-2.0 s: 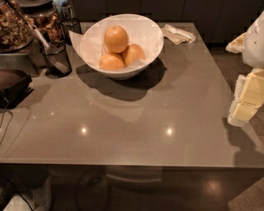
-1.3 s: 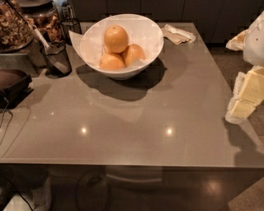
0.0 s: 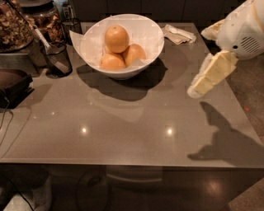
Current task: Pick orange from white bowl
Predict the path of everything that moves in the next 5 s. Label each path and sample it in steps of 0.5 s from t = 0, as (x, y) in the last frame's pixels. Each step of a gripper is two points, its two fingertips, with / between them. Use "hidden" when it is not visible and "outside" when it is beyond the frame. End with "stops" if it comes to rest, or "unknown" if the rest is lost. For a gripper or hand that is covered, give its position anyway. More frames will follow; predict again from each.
white robot gripper with cream fingers: (192, 93)/(203, 33) (170, 85)/(181, 30) (164, 82)/(173, 30) (152, 74)/(166, 25) (145, 69)/(163, 21) (140, 63)/(161, 16) (137, 53)/(162, 8) (132, 51)/(158, 7) (130, 50)/(154, 7) (126, 48)/(150, 6) (120, 42)/(141, 1)

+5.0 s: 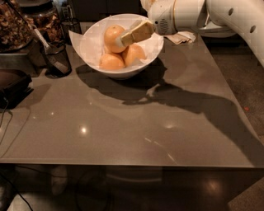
white robot gripper with cream fingers: (120, 42)/(141, 1) (117, 40)/(140, 1) (113, 37)/(138, 0) (111, 35)/(137, 1) (111, 36)/(136, 2) (110, 36)/(135, 4) (110, 37)/(134, 5) (108, 40)/(132, 8) (107, 42)/(130, 11) (106, 44)/(128, 15) (104, 46)/(126, 17)

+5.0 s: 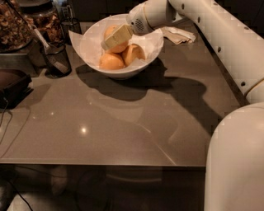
orange: (116, 39) (116, 39) (116, 39) (116, 39) (116, 39) (115, 39) (113, 37) (113, 35) (111, 35) (110, 38) (109, 44)
white robot gripper with cream fingers: (104, 46)/(126, 17) (104, 47)/(125, 19) (104, 49)/(124, 22) (104, 48)/(123, 24) (105, 47)/(121, 27) (105, 45)/(120, 27) (103, 42)/(118, 25) (102, 40)/(118, 23) (101, 41)/(116, 23) (100, 43)/(115, 26) (97, 48)/(114, 32)

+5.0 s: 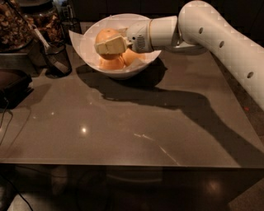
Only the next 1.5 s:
orange: (109, 44) (111, 46) (114, 54) (117, 61)
white robot gripper with cream fingers: (97, 48)/(114, 32) (99, 50)/(116, 33) (101, 58)/(119, 42) (102, 64)/(122, 48)

